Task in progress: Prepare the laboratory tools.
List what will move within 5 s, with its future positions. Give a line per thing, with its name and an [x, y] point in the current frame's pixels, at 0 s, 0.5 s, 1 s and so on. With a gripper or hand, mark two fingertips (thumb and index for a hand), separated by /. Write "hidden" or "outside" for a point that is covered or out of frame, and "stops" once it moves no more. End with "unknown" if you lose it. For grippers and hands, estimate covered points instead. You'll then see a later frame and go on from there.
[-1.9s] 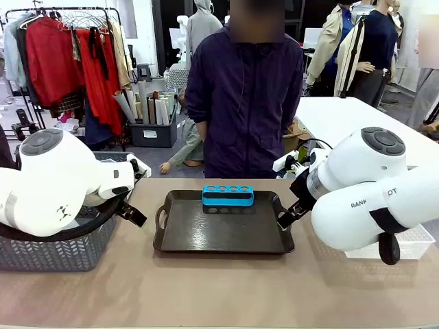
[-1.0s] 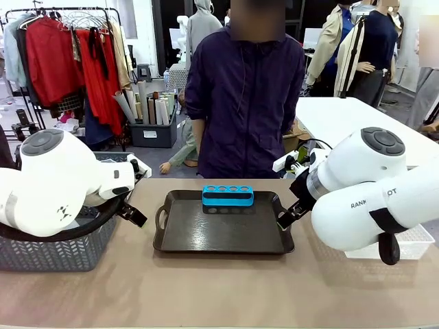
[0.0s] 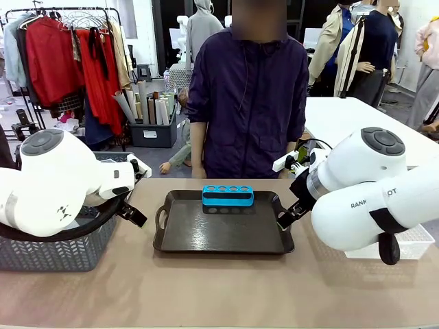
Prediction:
hand on the left: [205, 182]/[200, 191] [204, 183]/[199, 191] [202, 183]/[198, 191] [202, 184]/[197, 192] [200, 184]/[195, 192] [198, 184]/[193, 193] [197, 185]/[192, 193] [196, 185]/[191, 193] stops
robot's left gripper: [143, 225]/[122, 211] [145, 225]/[123, 211] [146, 215]/[125, 200] [142, 200]/[124, 180] [126, 181]/[109, 159] [122, 180]/[105, 159] [122, 181]/[106, 159] [130, 194]/[120, 174] [129, 169]/[121, 154] [137, 152]/[128, 137] [134, 139]/[124, 126]
robot's right gripper: [300, 210]/[279, 226] [298, 211]/[277, 227] [290, 209]/[268, 222] [291, 189]/[269, 202] [297, 166]/[277, 177] [303, 157]/[282, 168] [302, 160]/[281, 171] [302, 156]/[281, 167] [308, 138]/[289, 146] [320, 121]/[306, 127] [325, 116]/[313, 123]

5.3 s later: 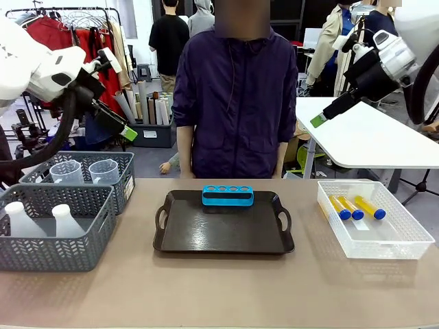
blue-capped tube of amber liquid: [329, 210] [330, 209] [331, 209] [333, 209] [335, 198] [319, 142] [273, 82] [254, 54] [246, 26] [238, 22] [243, 83]
hand on the right: [272, 186]/[276, 194] [294, 194]/[300, 203] [317, 201]/[325, 212] [335, 208]/[345, 219] [334, 196]/[345, 206] [317, 134]/[329, 135] [276, 78]/[275, 64] [258, 44]/[257, 33] [250, 14]/[247, 8] [243, 13]/[239, 11] [247, 76]/[243, 68]
robot's left gripper: [134, 137]/[124, 124] [134, 138]/[124, 124] [134, 138]/[124, 124] [134, 138]/[124, 124] [111, 141]/[95, 130] [88, 149]/[66, 143] [83, 152]/[60, 148] [83, 155]/[61, 151] [78, 164]/[54, 163] [77, 170]/[52, 171] [73, 174]/[48, 175]

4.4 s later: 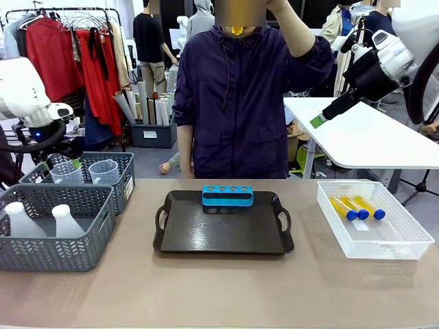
clear plastic measuring cup: [68, 178] [68, 178] [68, 178] [68, 178] [69, 178] [69, 171] [65, 142] [65, 106] [72, 97] [73, 98] [126, 111]
blue-capped tube of amber liquid: [237, 10] [242, 71] [246, 131] [246, 167] [246, 188] stops
hand on the right: [242, 0]/[239, 0] [247, 63]/[242, 57] [251, 126]/[246, 114] [251, 160]/[243, 150] [250, 179]/[241, 173] [268, 162]/[257, 156] [285, 182]/[290, 190] [285, 182]/[290, 190] [295, 175]/[301, 182] [325, 156]/[327, 163] [331, 164]/[337, 168]
robot's left gripper: [78, 169]/[53, 170] [74, 173]/[48, 174] [74, 180]/[48, 180] [73, 185]/[52, 184] [66, 185]/[58, 184] [62, 177]/[58, 177] [55, 148]/[51, 148] [50, 110]/[47, 109] [54, 102]/[51, 101] [55, 103]/[52, 102] [94, 87]/[93, 84]

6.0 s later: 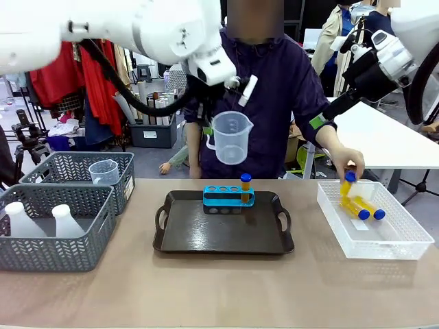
clear plastic measuring cup: [231, 138] [241, 156] [242, 156] [246, 176] [251, 195] [254, 206] [253, 209] stops
blue-capped tube of yellow liquid: [347, 184] [316, 123] [265, 61] [241, 27] [235, 17] [233, 5] [233, 3] [235, 17] [233, 58] [233, 117] [233, 176]
hand on the left: [201, 182]/[196, 190] [200, 182]/[195, 190] [197, 182]/[193, 190] stops
hand on the right: [342, 180]/[358, 178] [314, 117]/[324, 112] [266, 53]/[270, 43] [243, 17]/[245, 7] [239, 2]/[237, 0] [239, 0]/[235, 0] [239, 0]/[235, 0] [239, 1]/[235, 0] [234, 47]/[232, 36] [236, 107]/[231, 100] [237, 166]/[230, 165]
robot's left gripper: [208, 131]/[209, 128] [221, 152]/[222, 149] [220, 148]/[222, 145] [227, 168]/[229, 165] [233, 188]/[235, 185] [237, 198]/[238, 196] [236, 200]/[238, 198] [235, 202]/[239, 197] [232, 198]/[242, 186] [230, 188]/[241, 173] [202, 161]/[211, 145]

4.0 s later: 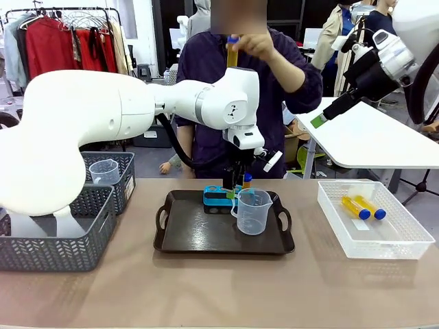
blue-capped tube of yellow liquid: [233, 58] [233, 117] [233, 176] [234, 186] stops
hand on the right: [234, 47]/[232, 36] [236, 107]/[231, 100] [237, 166]/[230, 165] [240, 175]/[233, 178] [254, 158]/[242, 151] [268, 171]/[265, 173] [279, 182]/[284, 190] [279, 181]/[283, 189] [301, 174]/[308, 179] [350, 179]/[362, 184] [371, 205]/[382, 210]
robot's left gripper: [232, 198]/[242, 186] [230, 188]/[241, 173] [202, 161]/[211, 145] [155, 149]/[152, 132] [129, 157]/[112, 144] [129, 159]/[113, 146] [90, 175]/[67, 169] [65, 198]/[37, 197] [59, 196]/[30, 195] [61, 197]/[33, 196] [58, 188]/[28, 187]

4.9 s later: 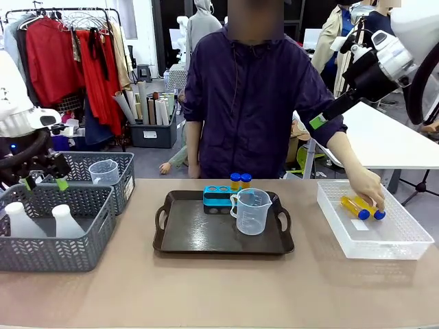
white conical flask: [26, 228] [26, 228] [26, 228] [26, 228] [27, 226] [25, 210] [21, 174] [30, 130] [48, 102] [53, 97] [60, 93]
blue-capped tube of yellow liquid: [370, 208] [371, 205] [372, 202] [370, 177] [328, 139] [276, 98] [250, 62] [236, 34] [233, 12] [233, 3] [233, 6]
hand on the left: [200, 180]/[195, 188] [201, 181]/[196, 189] [201, 182]/[196, 190] [199, 182]/[195, 190] [197, 183]/[192, 191] [195, 183]/[190, 192] [192, 185]/[187, 193] stops
hand on the right: [371, 205]/[382, 211] [370, 203]/[384, 207] [370, 201]/[385, 202] [366, 172]/[381, 171] [328, 132]/[330, 129] [281, 88]/[272, 84] [256, 52]/[249, 47] [243, 21]/[236, 13] outside outside outside
robot's left gripper: [62, 189]/[34, 188] [41, 194]/[9, 195] [37, 207]/[3, 208] [33, 214]/[3, 215] [27, 217]/[11, 218] [22, 206]/[7, 207] [8, 162]/outside [21, 112]/[6, 110] [42, 80]/[28, 76] [41, 80]/[28, 77] [51, 74]/[38, 70]

